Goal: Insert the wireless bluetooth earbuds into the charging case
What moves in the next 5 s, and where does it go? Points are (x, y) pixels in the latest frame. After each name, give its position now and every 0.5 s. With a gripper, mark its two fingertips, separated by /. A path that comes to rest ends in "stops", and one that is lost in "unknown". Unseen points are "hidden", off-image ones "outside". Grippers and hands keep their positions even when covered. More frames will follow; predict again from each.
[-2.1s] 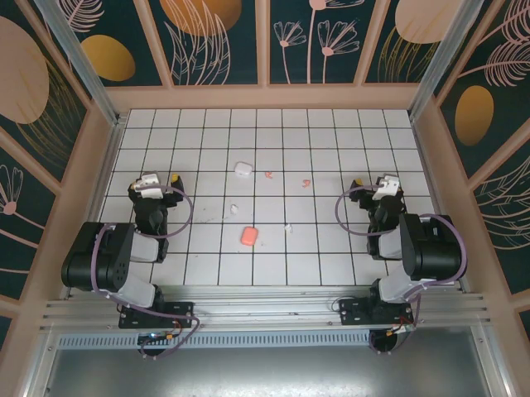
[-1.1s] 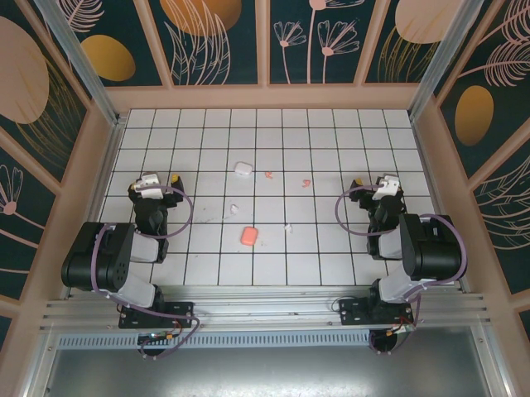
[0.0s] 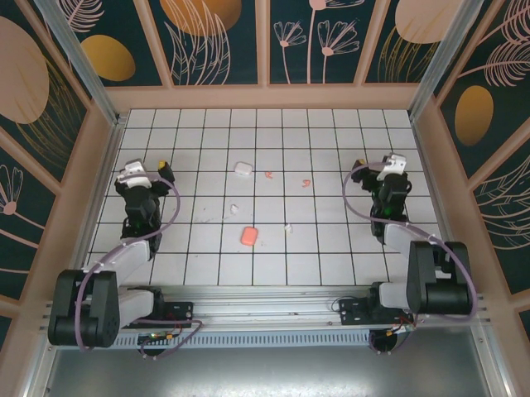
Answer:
pink charging case: (249, 236) (249, 236) (249, 236) hidden hidden hidden (258, 222) (267, 213) (279, 201) (292, 188) (301, 177)
robot's left gripper: (129, 173)/(159, 163) (187, 196)/(209, 193) (222, 230)/(241, 232) (237, 233)/(256, 238) (239, 236)/(259, 243) (241, 236)/(254, 242) (249, 222)/(258, 230) (259, 209)/(267, 218) (263, 207)/(271, 218) (272, 180)/(294, 204) (256, 177)/(277, 188)
robot's right gripper: (362, 161)/(390, 168) (290, 190)/(313, 193) (261, 208)/(281, 211) (288, 198)/(308, 203) (297, 201)/(317, 207) (324, 185)/(342, 196) (301, 193)/(315, 201) (272, 201)/(284, 203) (270, 209)/(272, 210) (286, 187)/(288, 188) (305, 178)/(307, 179)

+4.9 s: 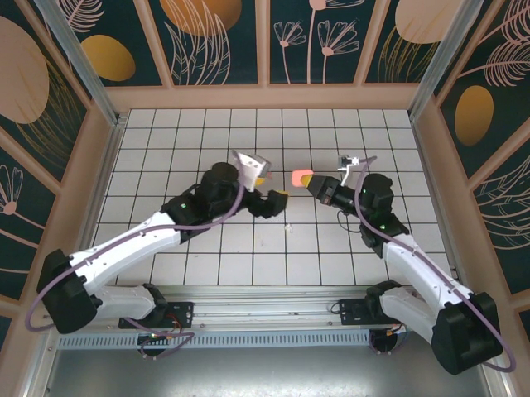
pink charging case: (302, 178) (296, 176) (290, 173) (284, 173) (281, 175) (278, 176) (276, 177) (270, 179) (256, 189) (257, 200) (258, 202)
robot's left gripper: (265, 179)/(287, 194) (274, 175)/(281, 182) (276, 171)/(279, 175) (272, 172)/(276, 174) (272, 177)/(275, 178) (272, 179)/(273, 180) (272, 180)/(272, 181) (265, 180)/(266, 182) (249, 188)/(251, 192) (253, 200)/(254, 204) (253, 200)/(255, 204)
robot's right gripper: (304, 178)/(306, 179) (304, 172)/(304, 172) (291, 173)/(292, 173) (286, 174)/(286, 174) (280, 178)/(281, 178) (280, 178)/(281, 178) (279, 178)/(279, 178) (272, 167)/(281, 163) (273, 190)/(283, 175) (265, 198)/(274, 183) (261, 206)/(268, 190)

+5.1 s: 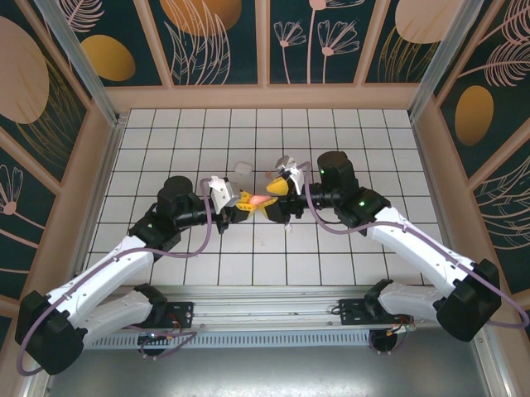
pink charging case: (258, 202) (259, 201) (259, 200) (258, 198) (256, 199) (245, 206) (247, 206) (248, 206) stops
robot's left gripper: (254, 200)/(255, 205) (253, 200)/(254, 204) (253, 202)/(254, 206) (253, 200)/(254, 204) (249, 201)/(251, 204) (239, 210)/(241, 213) (235, 213)/(237, 216) (238, 212)/(240, 215) (244, 209)/(247, 212) stops
robot's right gripper: (260, 207)/(268, 190) (262, 205)/(269, 190) (267, 193)/(275, 181) (268, 189)/(278, 179) (286, 178)/(297, 176) (287, 210)/(301, 210) (281, 213)/(294, 211) (304, 183)/(314, 185) stops

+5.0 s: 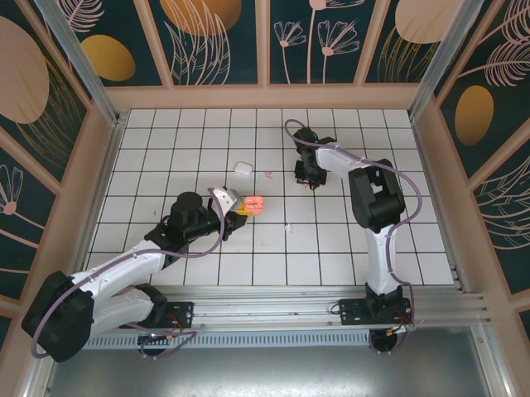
pink charging case: (253, 205) (252, 205) (254, 203) (260, 195) (263, 187) (264, 184) stops
robot's left gripper: (247, 208)/(249, 211) (246, 209)/(248, 212) (249, 207)/(251, 210) (254, 196)/(256, 199) (257, 191)/(259, 193) (259, 186)/(261, 188) stops
robot's right gripper: (305, 182)/(311, 183) (302, 182)/(307, 182) (300, 171)/(306, 171) (294, 164)/(299, 164) (281, 161)/(287, 160) (271, 170)/(277, 168) (271, 174)/(277, 171) (270, 175)/(276, 172) (269, 178)/(277, 174) (266, 181)/(274, 176) (265, 180)/(274, 176)

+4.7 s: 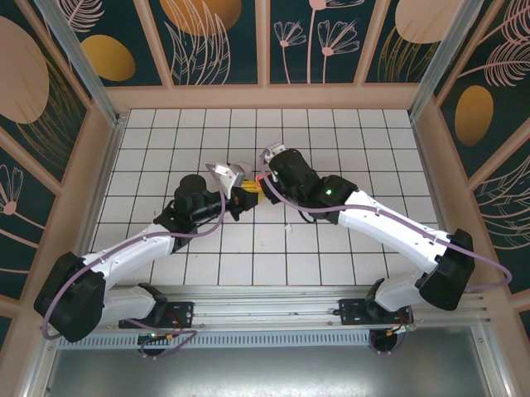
robot's right gripper: (266, 181)/(274, 176) (265, 178)/(274, 175) (264, 178)/(273, 175) (265, 175)/(276, 172) (268, 170)/(280, 167) (269, 167)/(281, 164) (279, 168)/(290, 167) (278, 173)/(287, 173) (275, 174)/(285, 173) (274, 175)/(282, 174) (276, 174)/(279, 174)

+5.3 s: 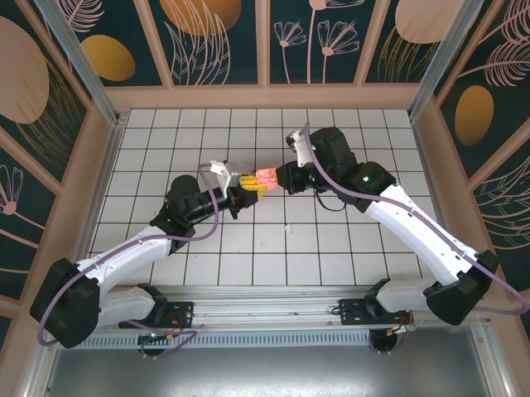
pink charging case: (267, 180) (267, 187) (268, 189) (269, 191) (270, 193) (270, 194) (270, 193) (270, 190) stops
robot's left gripper: (262, 183)/(264, 186) (261, 189)/(263, 192) (263, 192)/(264, 195) (263, 194)/(265, 197) (264, 196)/(266, 198) (265, 198)/(266, 201) (265, 197)/(266, 200) (265, 192)/(266, 196) stops
robot's right gripper: (277, 174)/(280, 174) (275, 177)/(277, 176) (276, 184)/(278, 182) (276, 189)/(278, 186) (278, 191)/(280, 189) (277, 196)/(281, 190) (274, 196)/(280, 186) (269, 191)/(276, 181) (281, 165)/(290, 158) (279, 181)/(290, 172) (273, 184)/(281, 178)

